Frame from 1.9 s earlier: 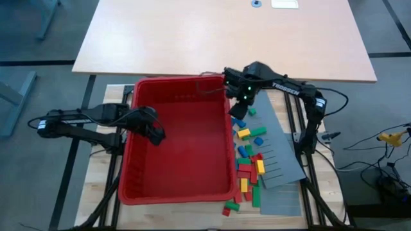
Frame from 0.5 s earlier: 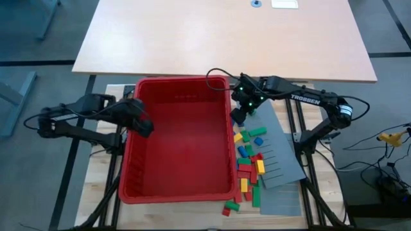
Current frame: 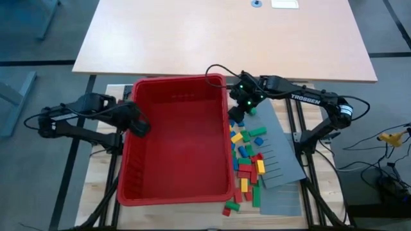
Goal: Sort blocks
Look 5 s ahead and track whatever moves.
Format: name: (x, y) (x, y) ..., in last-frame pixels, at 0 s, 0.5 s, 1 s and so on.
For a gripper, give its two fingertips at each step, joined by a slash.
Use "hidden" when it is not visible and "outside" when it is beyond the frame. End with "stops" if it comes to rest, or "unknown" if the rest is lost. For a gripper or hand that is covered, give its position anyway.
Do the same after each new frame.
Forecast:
red plastic bin: (179, 141) (170, 142) (171, 142) (169, 142) stops
left gripper: (141, 135)/(141, 135) (139, 140)/(139, 140) (139, 141)/(139, 141) (139, 141)/(139, 141) (139, 141)/(139, 141) (140, 141)/(140, 141) (140, 141)/(140, 141) (141, 135)/(141, 135) (137, 128)/(137, 128) (132, 124)/(132, 124) (128, 128)/(127, 128)
right gripper: (230, 117)/(232, 119) (220, 116)/(221, 117) (220, 117)/(221, 118) (217, 117)/(218, 118) (214, 114)/(215, 115) (214, 113)/(216, 115) stops

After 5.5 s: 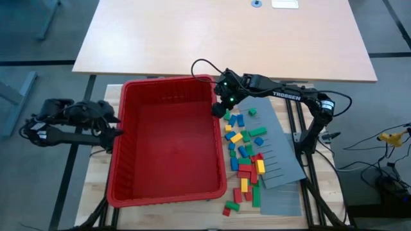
red plastic bin: (167, 142) (173, 143) (184, 145) (184, 145) (182, 143) (175, 139) (166, 137) (168, 141) (168, 142) (171, 145) (171, 145)
left gripper: (124, 132)/(123, 132) (127, 134)/(124, 134) (130, 134)/(127, 135) (137, 137)/(131, 137) (136, 135)/(131, 135) (129, 128)/(124, 129) (119, 121)/(115, 121) (125, 122)/(119, 123) (127, 121)/(122, 122) (127, 121)/(123, 121) (131, 116)/(128, 117)
right gripper: (211, 113)/(217, 116) (213, 111)/(218, 113) (217, 107)/(220, 108) (217, 107)/(220, 108) (218, 105)/(221, 107) (215, 108)/(218, 109) (213, 112)/(215, 113) (214, 117)/(216, 118) (215, 119)/(216, 120) (217, 118)/(219, 119) (218, 113)/(220, 114)

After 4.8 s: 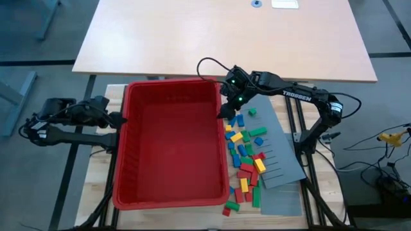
left gripper: (127, 120)/(123, 121) (138, 108)/(137, 109) (133, 105)/(133, 106) (127, 104)/(127, 105) (131, 109)/(131, 110) (139, 116)/(139, 116) (148, 120)/(148, 121) (156, 123)/(156, 125) stops
right gripper: (216, 117)/(218, 118) (222, 106)/(223, 107) (241, 94)/(242, 96) (250, 93)/(250, 95) (253, 97)/(253, 98) (256, 100)/(256, 102) (261, 106)/(261, 107) (265, 113)/(265, 114) (261, 119)/(261, 120) (259, 122)/(259, 123) (259, 121)/(259, 122)

